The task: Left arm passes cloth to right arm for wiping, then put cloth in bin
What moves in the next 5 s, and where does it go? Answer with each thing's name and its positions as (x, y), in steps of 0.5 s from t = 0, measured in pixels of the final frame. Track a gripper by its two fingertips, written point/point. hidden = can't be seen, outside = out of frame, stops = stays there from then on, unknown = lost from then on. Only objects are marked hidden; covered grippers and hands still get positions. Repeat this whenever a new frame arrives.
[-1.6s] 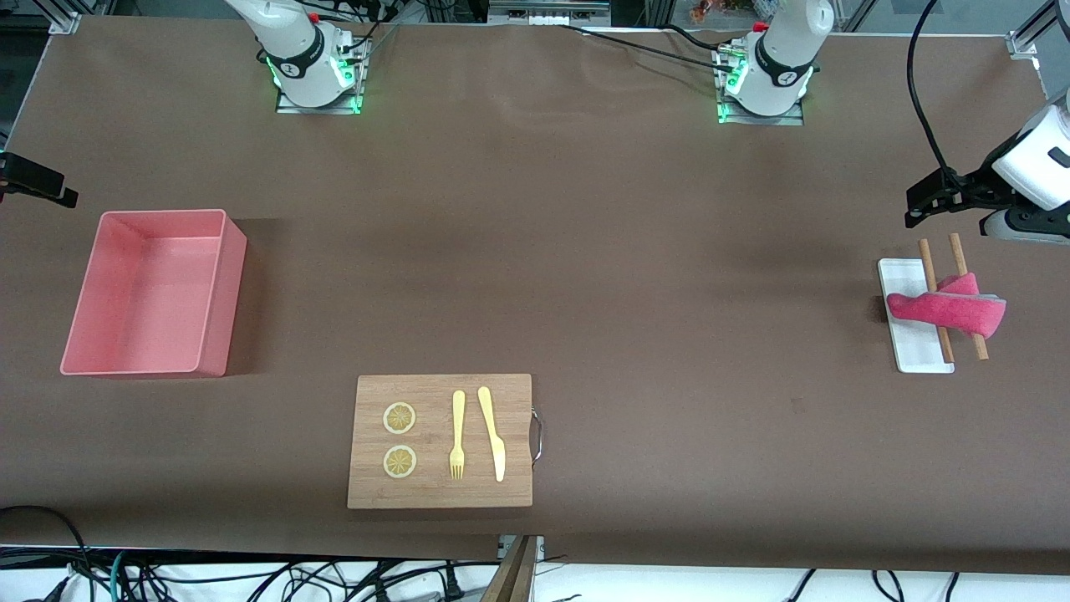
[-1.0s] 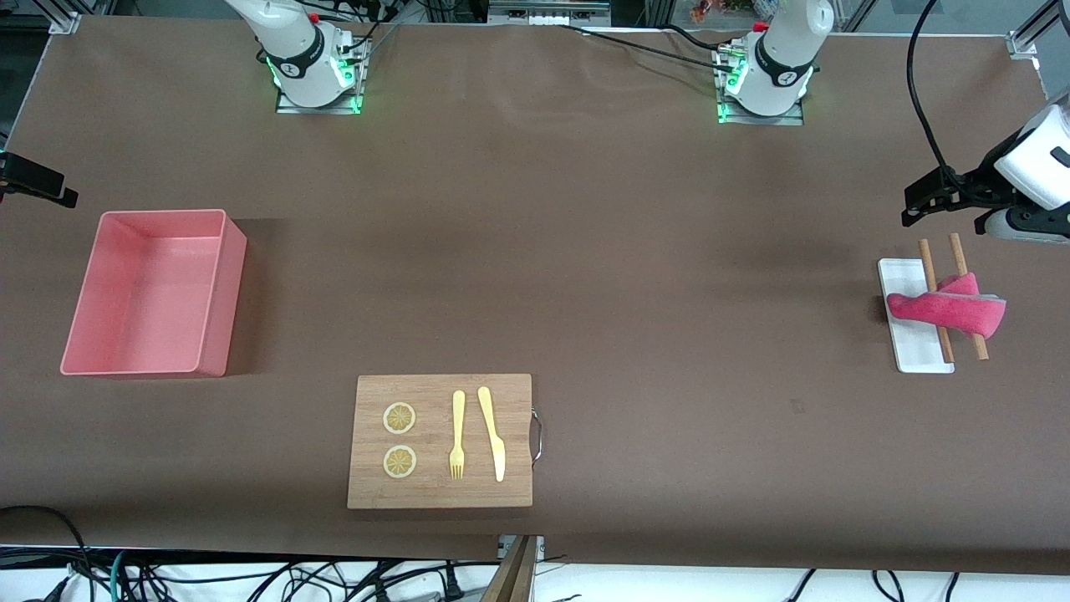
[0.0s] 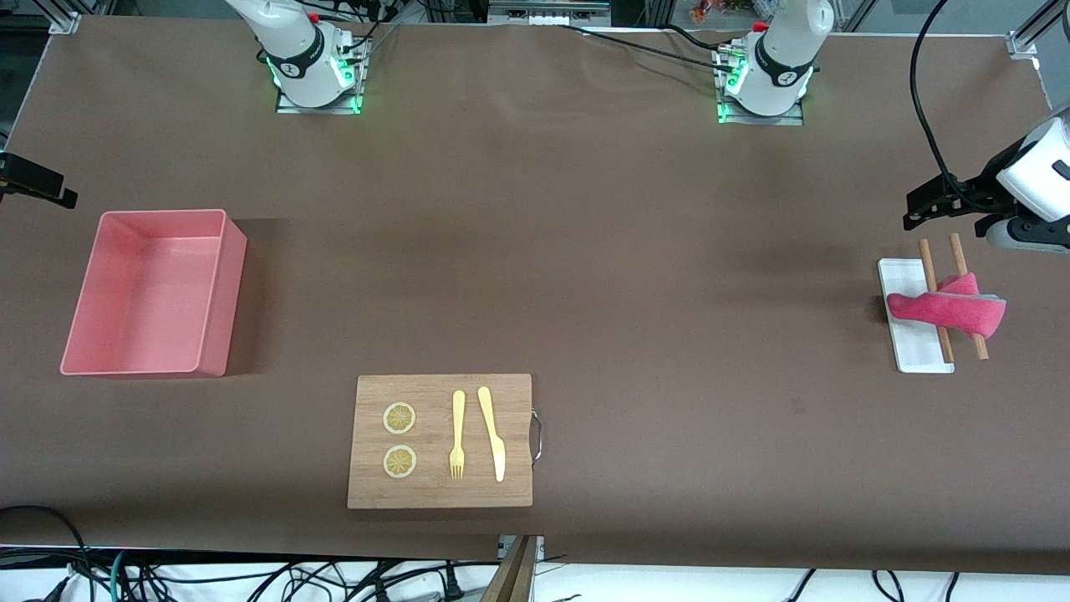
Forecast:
robot's left gripper: (906, 224)/(972, 229) (905, 220)/(970, 225) (919, 223)/(982, 225) (955, 215)/(1016, 214) (1002, 212)/(1057, 230) (1039, 242)/outside (1021, 257)/(1053, 297) (990, 273)/(1008, 317) (994, 289)/(1007, 321) (995, 302)/(999, 310) (1001, 306)/(1001, 307)

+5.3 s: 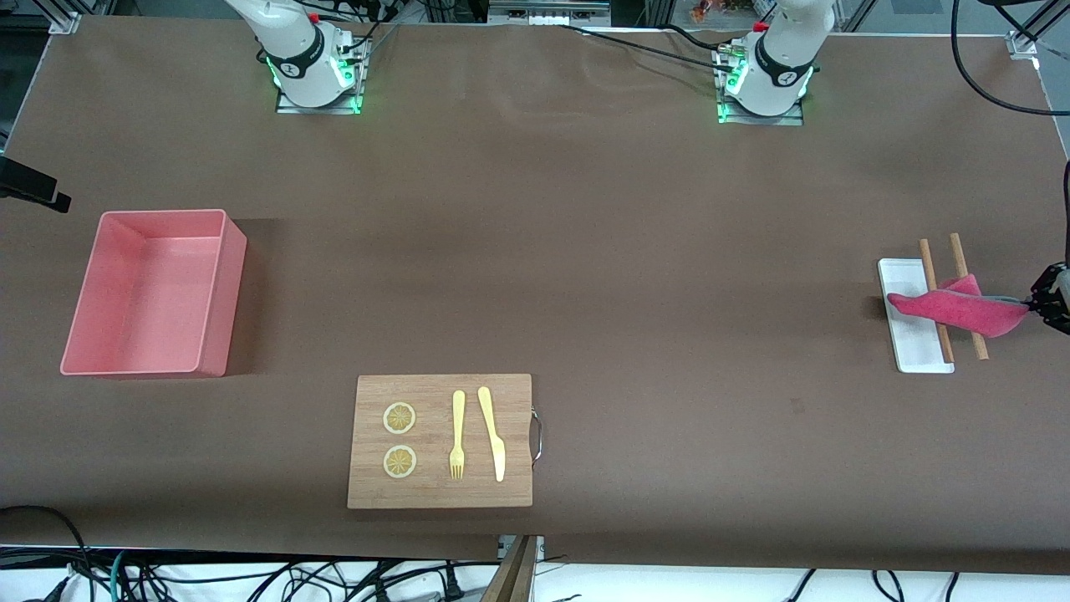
pink and grey cloth: (961, 308) (983, 299) (942, 294) (840, 293) (764, 282) (676, 292) (654, 294) (548, 311) (545, 290) (521, 297) (526, 296)
robot's left gripper: (1020, 306)/(1021, 307) (1034, 280)/(1035, 281) (992, 253)/(993, 254) (911, 229)/(912, 230) (790, 216)/(791, 217) (715, 229)/(716, 229) (641, 234)/(642, 234) (535, 254)/(536, 253) (503, 237)/(503, 236) (494, 229)/(495, 228) (496, 231)/(496, 230)
robot's right gripper: outside/(65, 205) outside/(67, 207) (18, 213)/(85, 218) (44, 222)/(109, 223) (118, 244)/(178, 247) (216, 274)/(264, 287) (319, 287)/(358, 312) (394, 286)/(429, 318) (424, 293)/(452, 329) (457, 292)/(483, 329) (459, 288)/(486, 325)

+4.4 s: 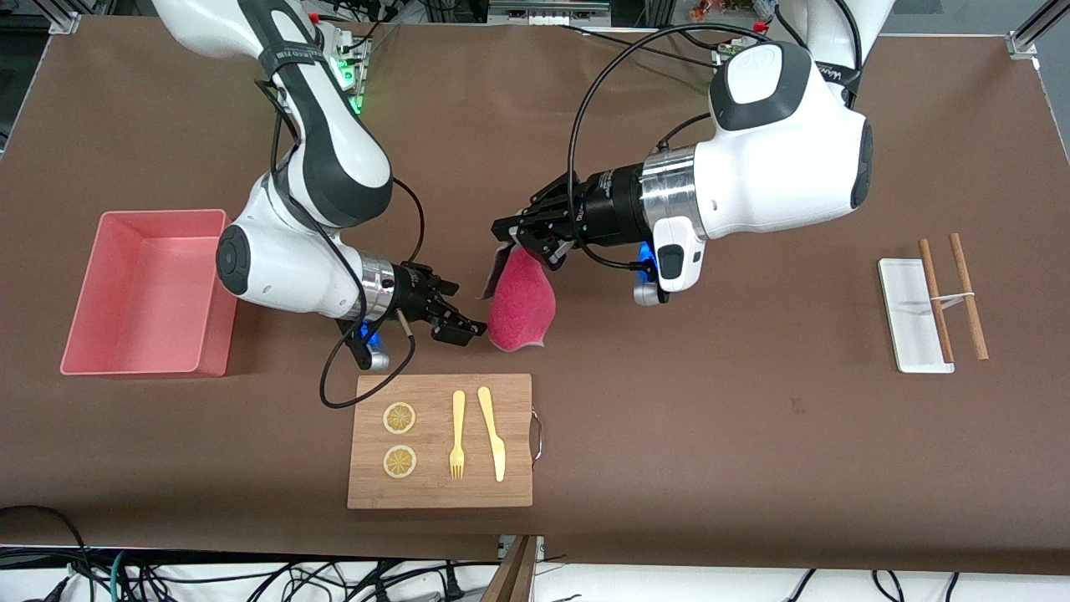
robot's right gripper: (456, 292)/(482, 329) (457, 290)/(484, 327) (469, 272)/(498, 307) (479, 257)/(510, 291) (492, 251)/(511, 271) (496, 245)/(514, 267) (507, 252)/(508, 253) (500, 255)/(501, 256) (486, 263)/(487, 264) stops

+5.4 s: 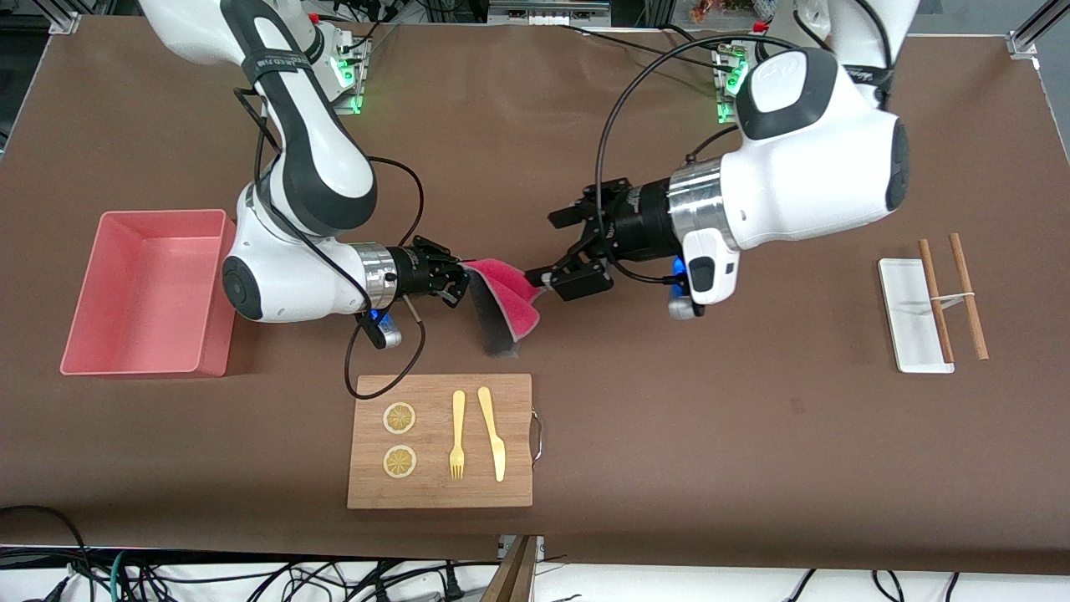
pink and grey cloth: (503, 301) (471, 309) (435, 299) (382, 292) (335, 294) (337, 298) (396, 300) (462, 302) (467, 299) (424, 295) (376, 289)
robot's left gripper: (531, 275)/(552, 222) (624, 262)/(661, 220) (747, 262)/(807, 245) (835, 251)/(902, 263) (862, 247)/(930, 262) (868, 228)/(937, 240) (868, 225)/(935, 237) (870, 221)/(938, 232) (873, 213)/(941, 224) stops
robot's right gripper: (474, 267)/(475, 268) (446, 262)/(447, 262) (389, 268)/(390, 268) (308, 283)/(309, 284) (241, 291)/(242, 291) (306, 302)/(307, 302) (399, 306)/(400, 307) (479, 306)/(480, 306) (487, 277)/(488, 278) (399, 282)/(400, 282) (308, 297)/(309, 297)

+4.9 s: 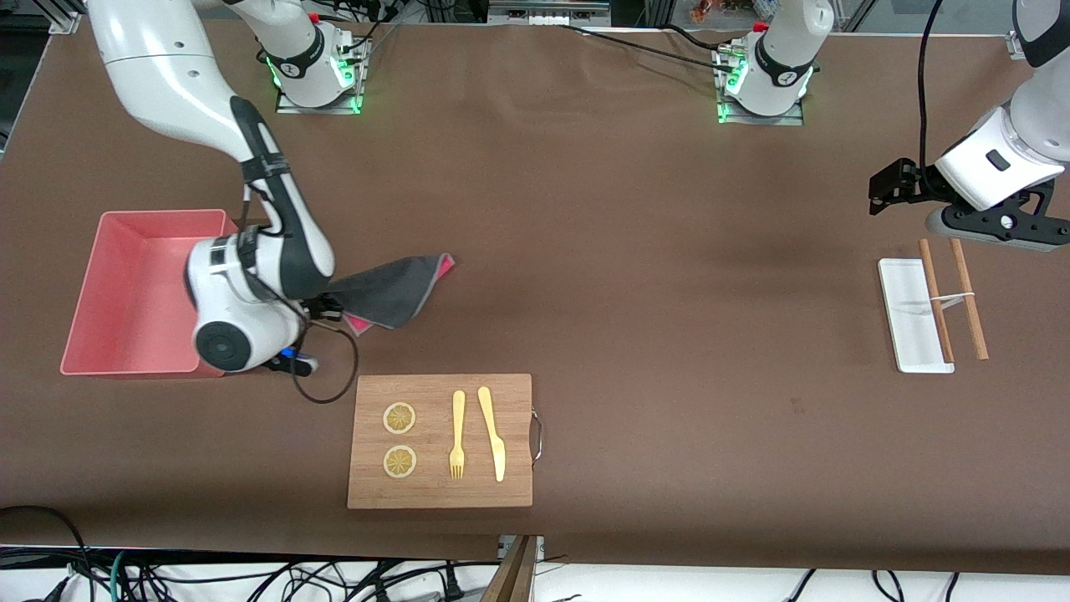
pink and grey cloth: (388, 291) (301, 275) (215, 259) (128, 242) (117, 247) (152, 278) (172, 281) (182, 278) stops
robot's right gripper: (320, 296)/(320, 296) (266, 300)/(267, 300) (198, 264)/(199, 264) (62, 217)/(63, 217) (34, 210)/(35, 210) (100, 250)/(101, 250) (147, 277)/(148, 277) (156, 287)/(169, 287) (77, 269)/(129, 266) (34, 235)/(99, 223) (58, 198)/(131, 189)

